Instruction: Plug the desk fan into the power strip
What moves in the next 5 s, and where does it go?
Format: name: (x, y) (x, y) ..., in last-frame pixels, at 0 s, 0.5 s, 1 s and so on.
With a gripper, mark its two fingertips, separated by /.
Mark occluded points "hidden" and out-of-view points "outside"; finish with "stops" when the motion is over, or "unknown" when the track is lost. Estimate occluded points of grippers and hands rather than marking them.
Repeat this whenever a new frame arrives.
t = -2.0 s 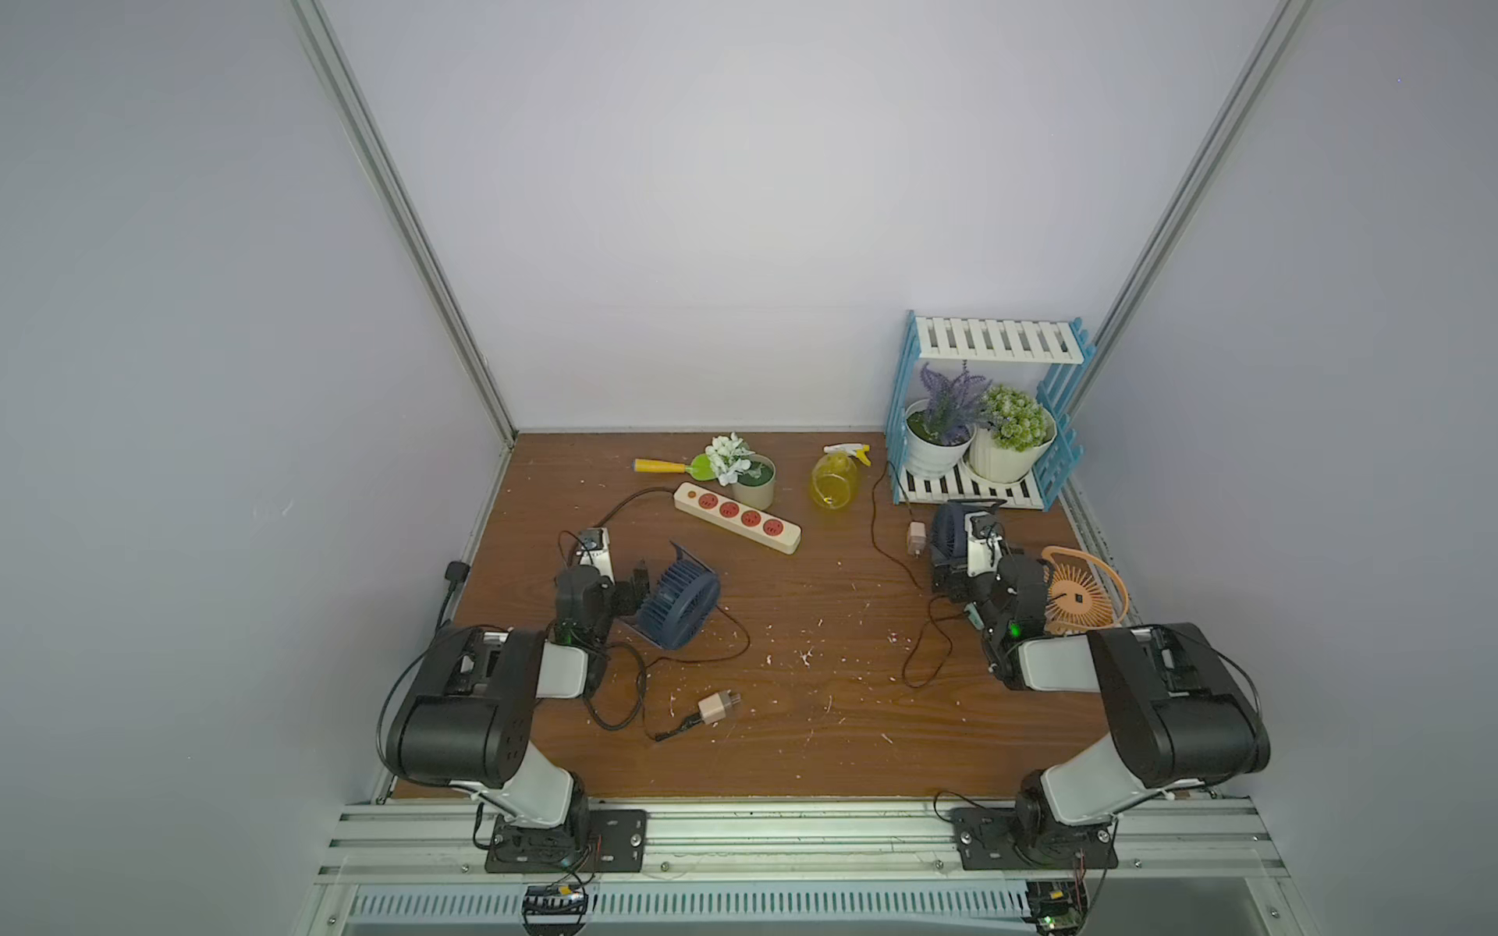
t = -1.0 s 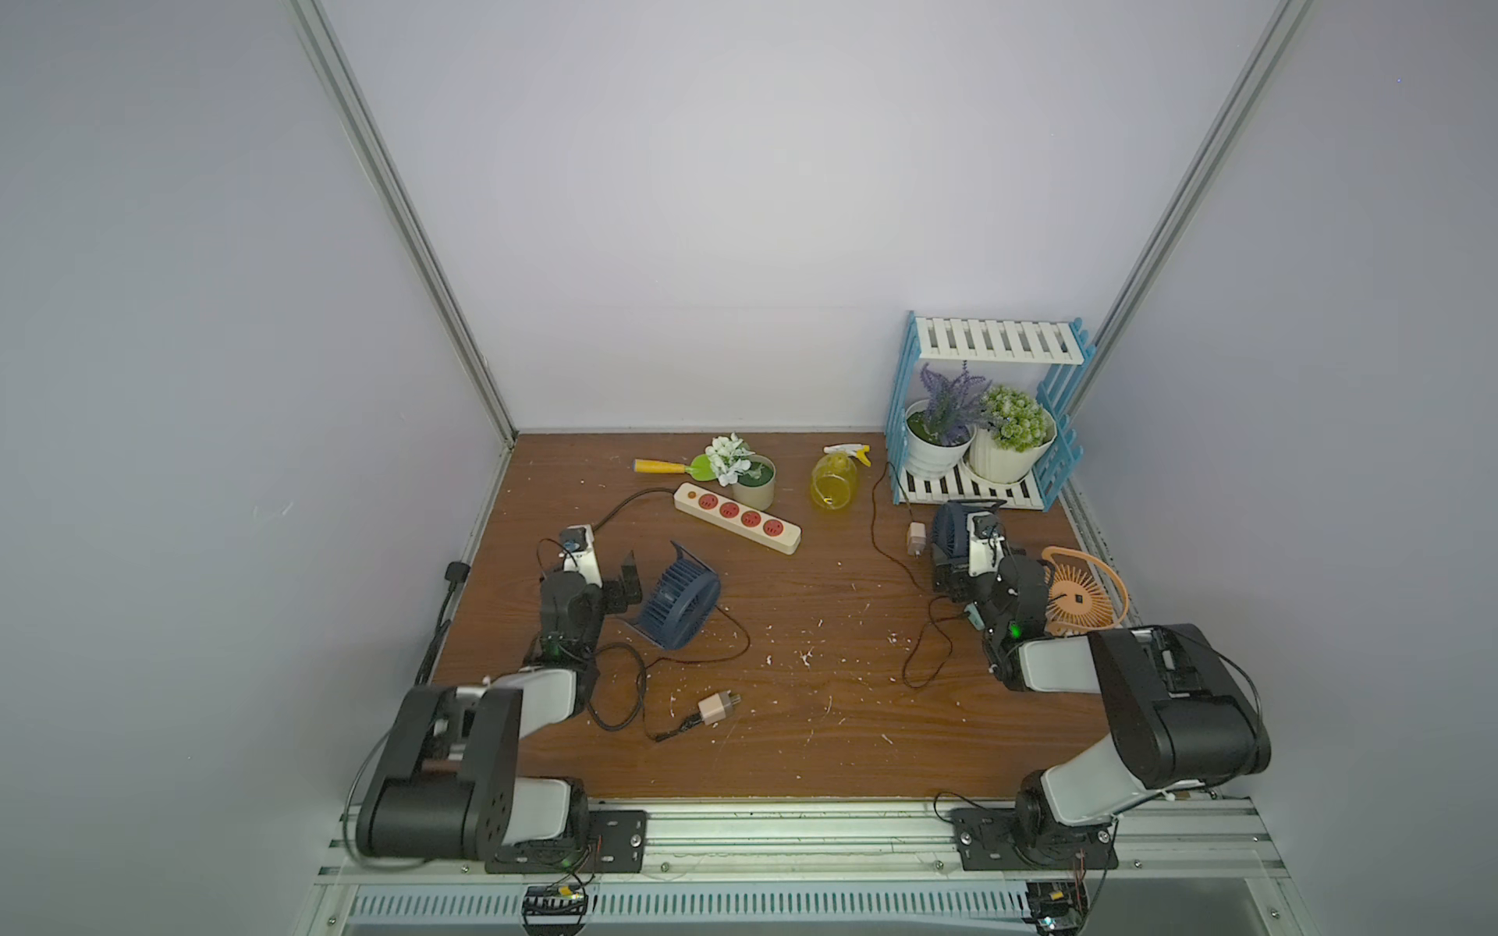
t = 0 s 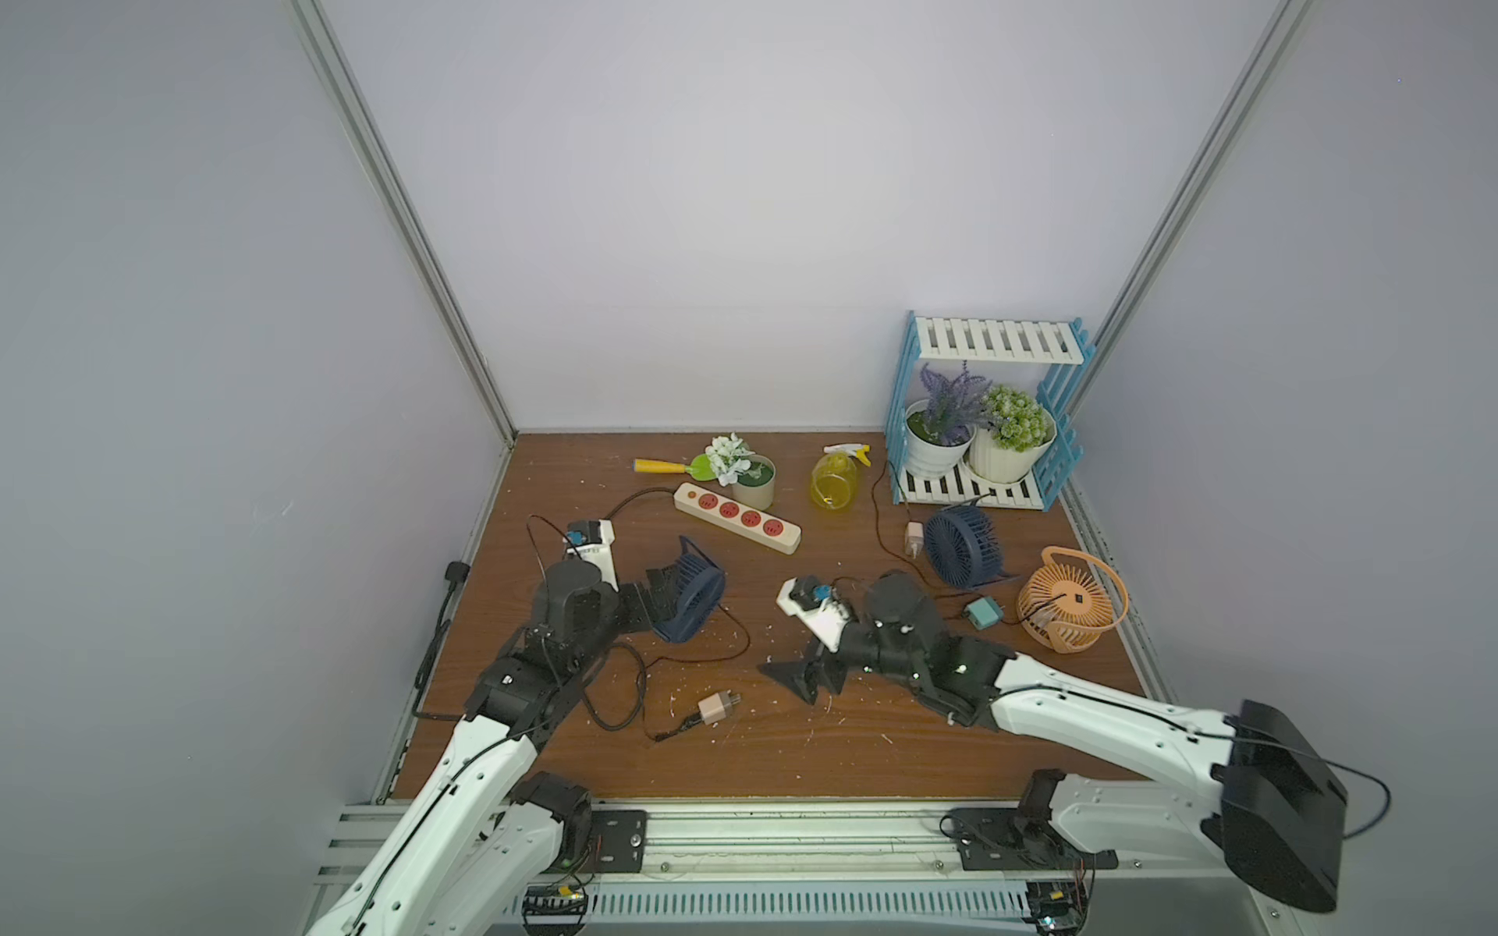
pink plug adapter: (714, 707) (714, 707) (712, 709) (726, 664) (749, 571) (744, 552) (754, 552) (756, 561) (764, 574) (770, 601) (773, 632)
left gripper: (672, 569)/(658, 576) (646, 622)/(627, 611) (646, 632)/(630, 620) (658, 626)/(637, 611) (695, 599)/(676, 585) (743, 579)/(723, 574) (779, 584)/(759, 570) (784, 591)/(764, 577) (784, 602)/(766, 587) (784, 627)/(770, 611) (778, 662)/(766, 643)
right gripper: (758, 669)/(789, 658) (700, 749)/(714, 714) (695, 730)/(707, 709) (714, 679)/(729, 662) (744, 578)/(761, 564) (740, 558)/(756, 544) (751, 556)/(768, 542) (753, 564)/(769, 552) (764, 578)/(777, 560) (782, 601)/(791, 564) (797, 636)/(804, 596)

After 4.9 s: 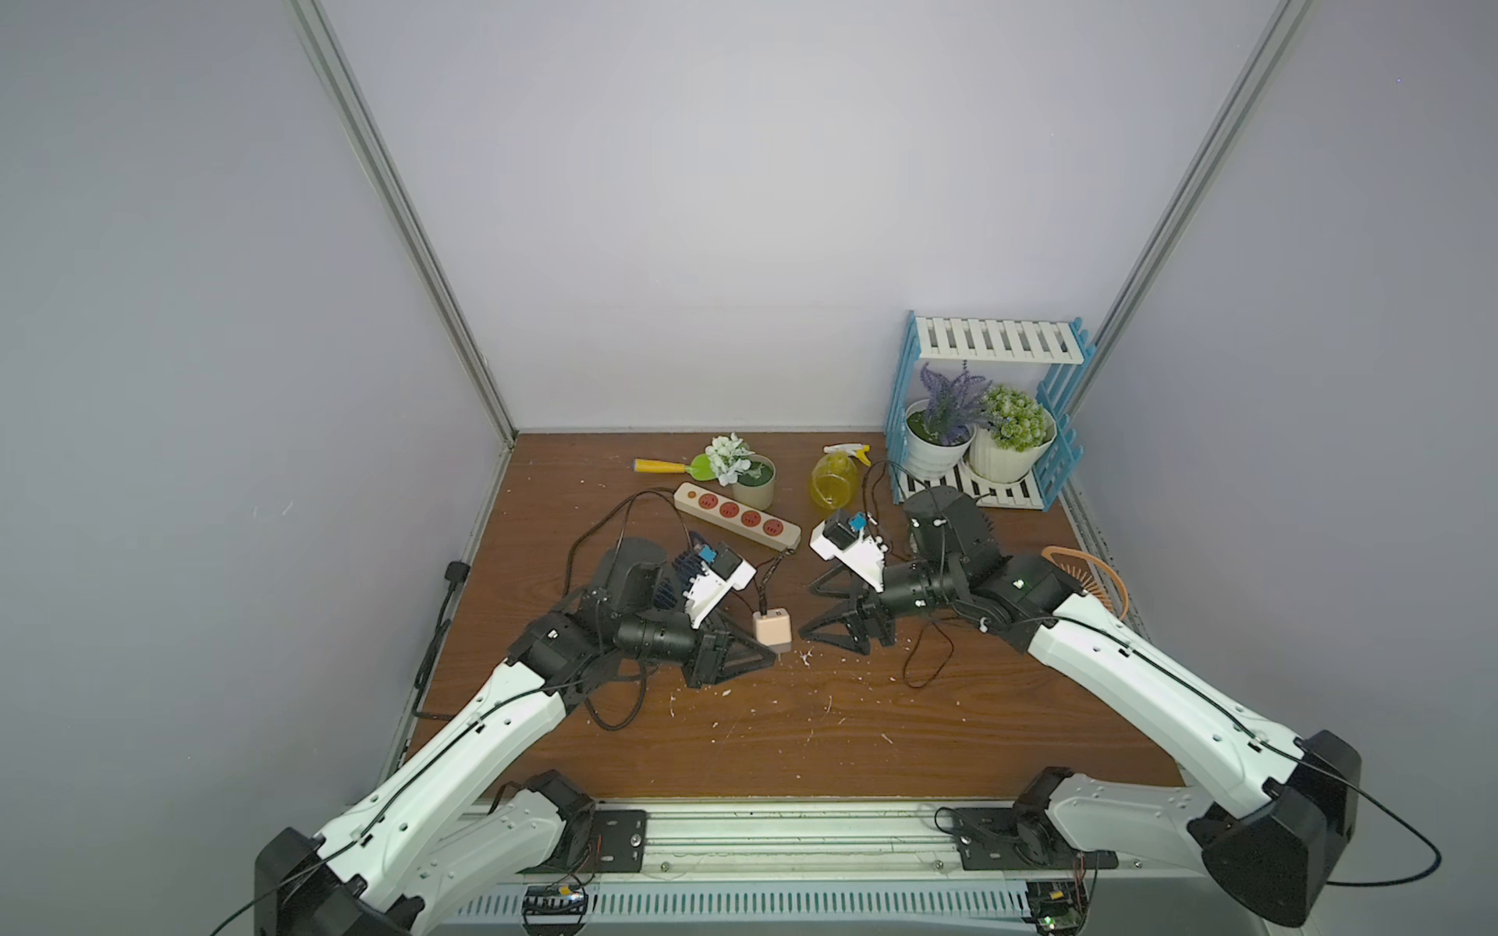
pink plug adapter: (772, 627) (776, 652) (779, 659) (791, 630) (790, 586) (785, 540) (780, 518) stops
left gripper: (777, 658)/(765, 639) (779, 681)/(769, 662) (779, 687)/(770, 669) (776, 665)/(751, 643) (747, 601)/(726, 579) (712, 527)/(700, 508) (705, 505)/(695, 488) stops
right gripper: (801, 632)/(810, 590) (783, 653)/(783, 621) (772, 659)/(777, 636) (783, 624)/(790, 609) (781, 582)/(790, 570) (774, 540)/(785, 530) (769, 518)/(782, 511) stops

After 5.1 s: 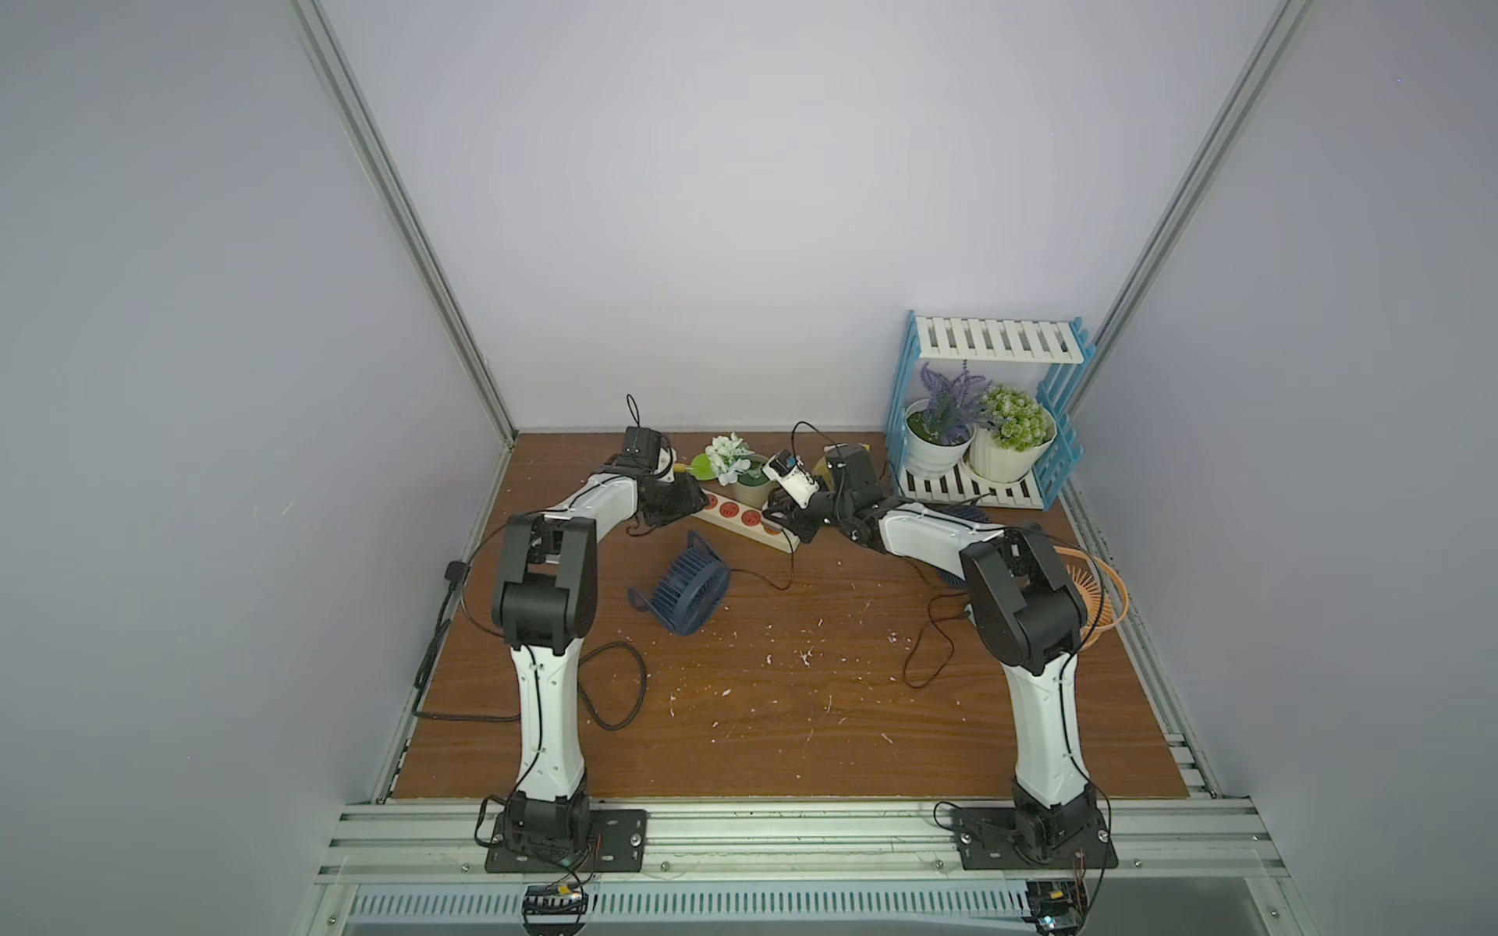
left gripper: (709, 503)/(700, 489) (712, 503)/(702, 489) (714, 503)/(705, 489) (715, 498)/(705, 484) (720, 488)/(705, 474) (727, 492)/(712, 477) (743, 494)/(727, 478) (749, 497)/(733, 483) (753, 500)/(738, 484) (761, 502)/(745, 484) (765, 503)/(749, 486)
right gripper: (768, 517)/(782, 508) (765, 517)/(779, 508) (765, 520)/(779, 512) (768, 530)/(782, 519) (775, 546)/(787, 532) (779, 552)/(790, 538) (788, 560)/(796, 545) (807, 549)/(811, 530) (809, 540)/(814, 521) (791, 522)/(802, 508) (779, 514)/(793, 502)

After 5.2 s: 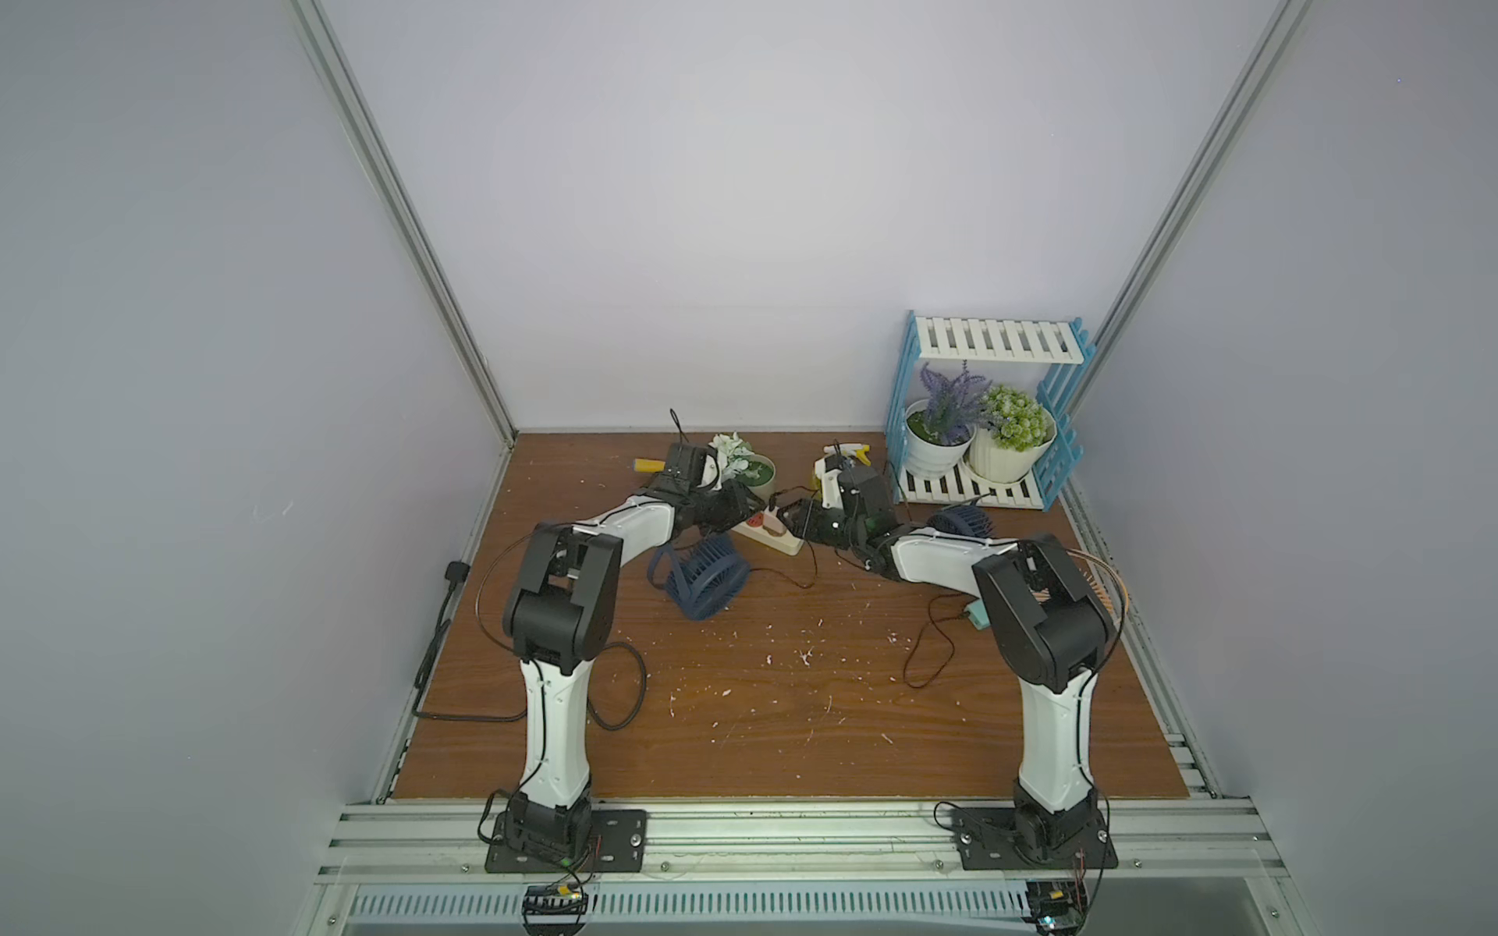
right gripper: (777, 515)/(791, 503) (777, 515)/(791, 501) (782, 519)/(784, 503) (779, 529)/(779, 508) (779, 529)/(779, 508) (777, 529)/(777, 508) (773, 527)/(775, 504) (774, 529)/(775, 506) (773, 532)/(775, 509) (775, 536)/(777, 512) (763, 557)/(765, 533)

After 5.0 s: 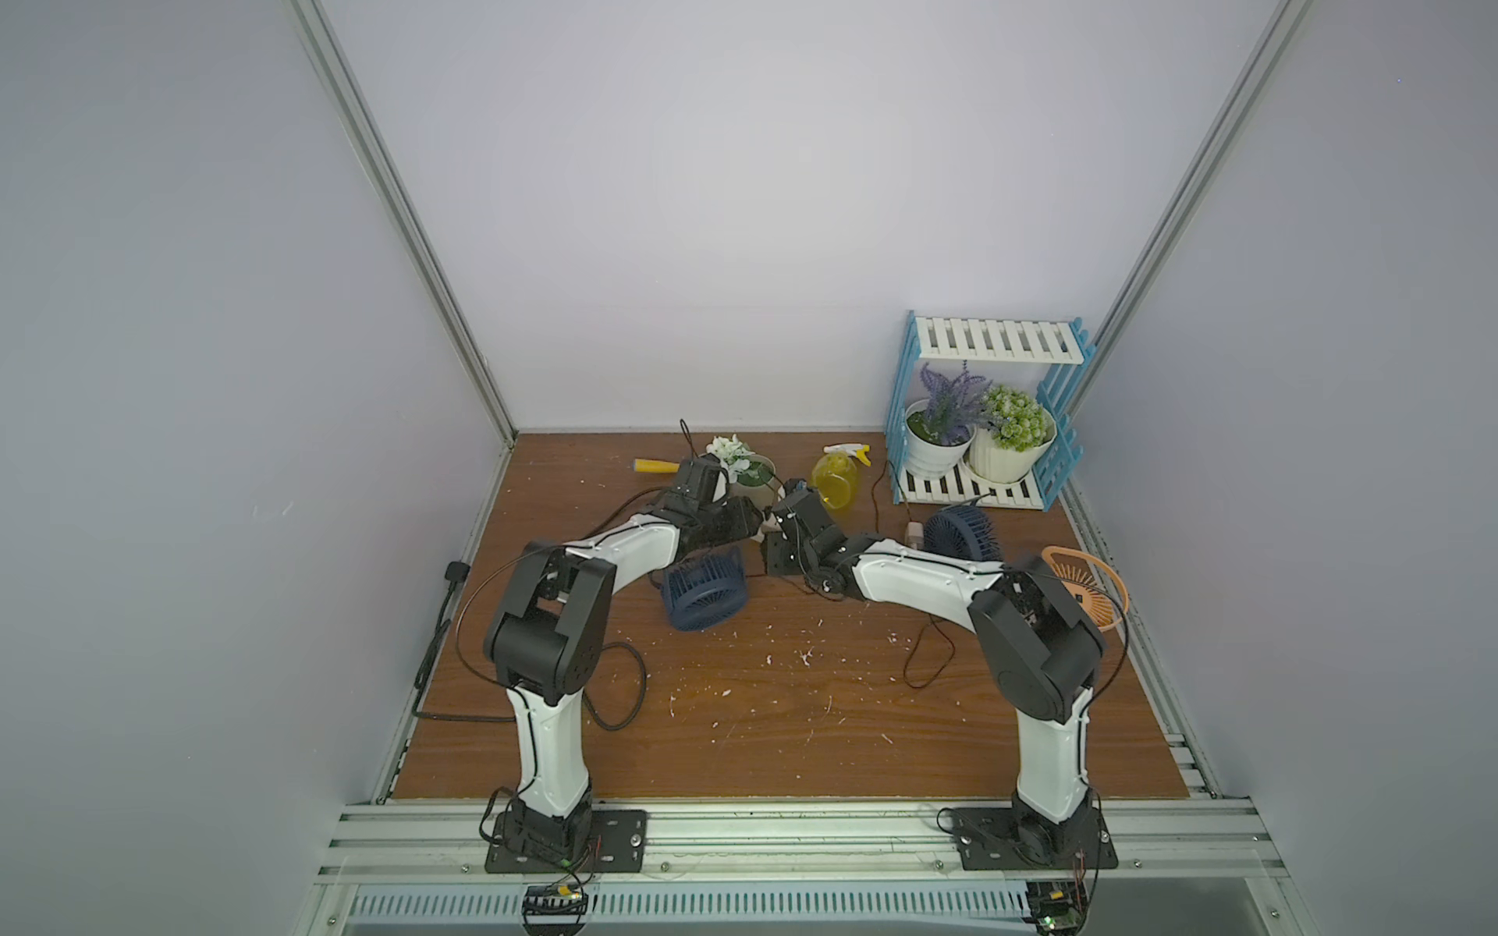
pink plug adapter: (915, 536) (915, 536) (915, 536) (915, 536) (904, 533) (868, 537) (826, 547) (813, 548) (810, 555) (768, 599) hidden
left gripper: (763, 519)/(751, 503) (757, 537)/(745, 522) (751, 555)/(738, 542) (747, 567)/(733, 556) (760, 561)/(744, 551) (796, 554)/(778, 540) (823, 549)/(806, 529) (826, 551)/(810, 532) (802, 560)/(789, 546) (780, 593)/(769, 580) (784, 616)/(772, 603)
right gripper: (763, 557)/(765, 534) (811, 553)/(819, 537) (858, 549)/(872, 540) (896, 546)/(914, 543) (889, 545)/(905, 537) (858, 549)/(874, 538) (817, 561)/(835, 550) (808, 566)/(825, 552) (813, 565)/(836, 551) (813, 576)/(833, 561) (801, 596)/(815, 579)

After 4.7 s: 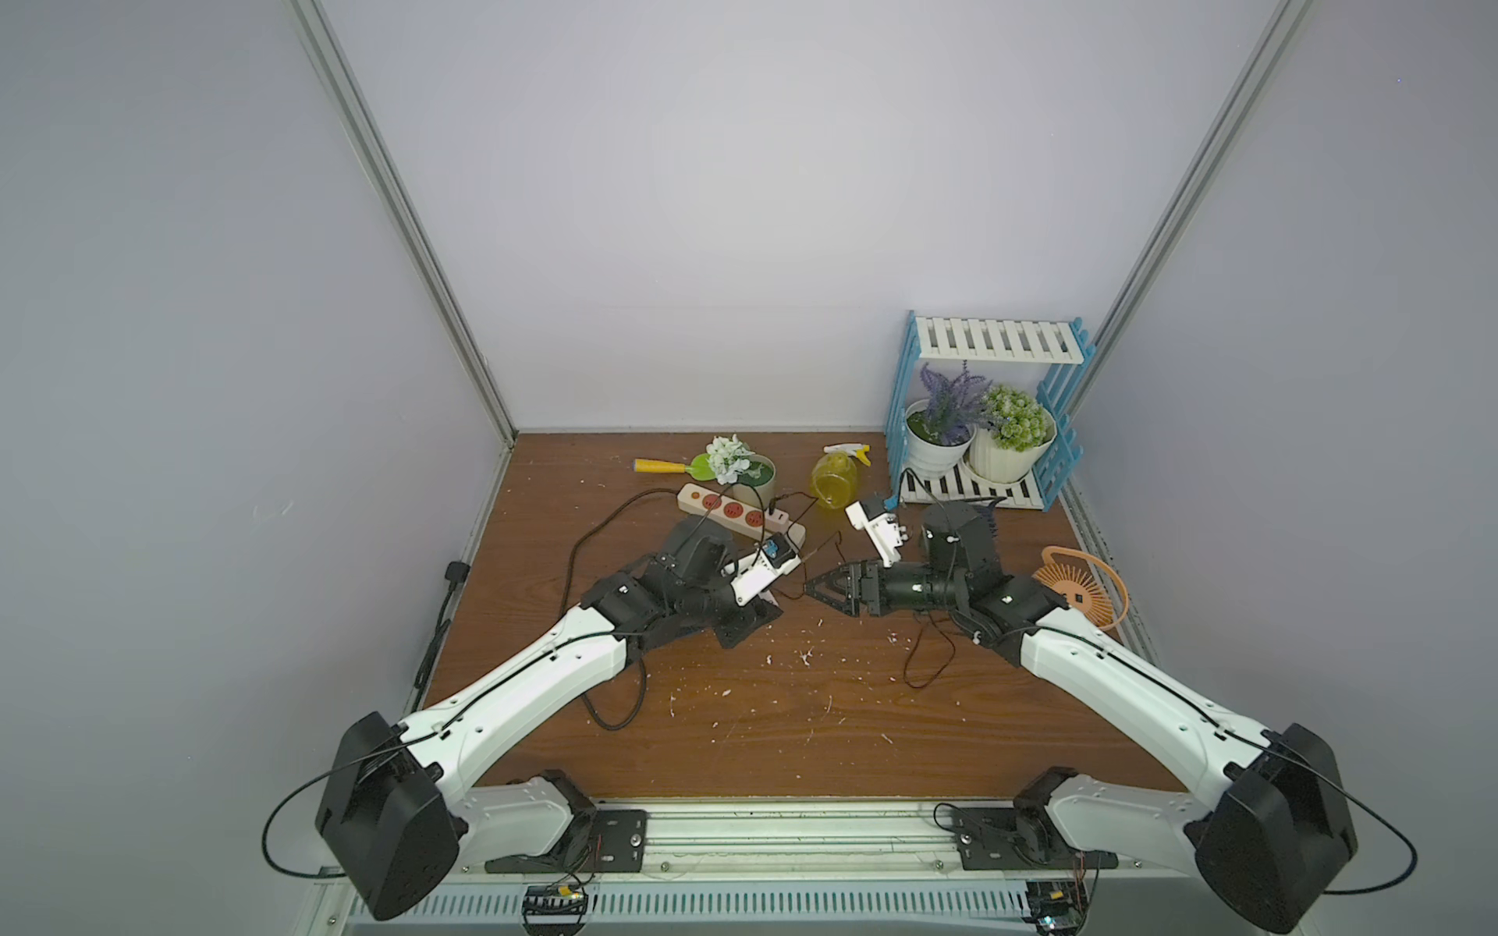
pink plug adapter: (768, 599) hidden hidden hidden hidden (783, 625) (784, 625) (782, 625) hidden hidden hidden
left gripper: (782, 613)/(770, 599) (785, 618)/(773, 605) (788, 623)/(776, 611) (789, 631)/(777, 617) (789, 640)/(776, 624) (789, 648)/(775, 629) (786, 646)/(774, 629) (781, 634)/(765, 613) (755, 575)/(741, 556) (729, 515)/(717, 498) (709, 489)/(698, 474)
right gripper: (808, 590)/(824, 573) (796, 600)/(809, 583) (784, 611)/(795, 593) (778, 615)/(788, 598) (776, 615)/(787, 601) (776, 615)/(788, 604) (779, 616)/(791, 605) (774, 609)/(786, 600) (757, 566)/(769, 558) (740, 523)/(753, 515) (730, 508)/(744, 501)

